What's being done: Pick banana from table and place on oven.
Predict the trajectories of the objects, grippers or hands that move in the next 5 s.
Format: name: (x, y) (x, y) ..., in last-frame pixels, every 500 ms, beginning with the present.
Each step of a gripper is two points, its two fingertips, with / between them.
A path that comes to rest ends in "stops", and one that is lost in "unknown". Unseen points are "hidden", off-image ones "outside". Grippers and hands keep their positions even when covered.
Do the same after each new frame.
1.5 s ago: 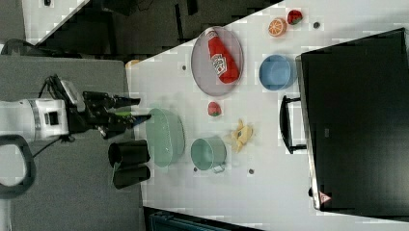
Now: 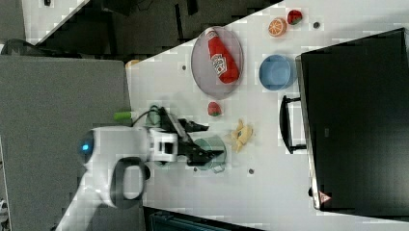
yellow plush peeled banana: (242, 135) (241, 135) (240, 135) (225, 136) (201, 137) (177, 138) (215, 141) (277, 145) (330, 147) (332, 141) (334, 134)
black two-finger robot gripper: (209, 128)/(224, 152) (225, 124)/(239, 144) (231, 127)/(245, 145) (220, 130)/(232, 144) (196, 131)/(207, 143) (172, 132)/(181, 141) (212, 135)/(220, 144) (275, 137)/(284, 149) (323, 138)/(333, 152) (282, 130)/(303, 150) (241, 122)/(273, 148)

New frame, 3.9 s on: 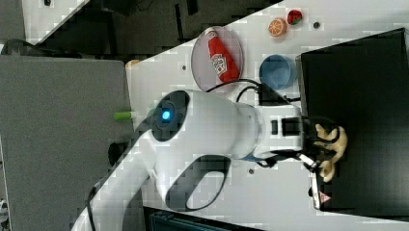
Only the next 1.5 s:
yellow plush peeled banana: (330, 148) (332, 142) (334, 135) (335, 133)
black two-finger robot gripper: (329, 140)/(337, 153) (288, 132)/(308, 151) (248, 123)/(278, 149) (176, 121)/(200, 149)

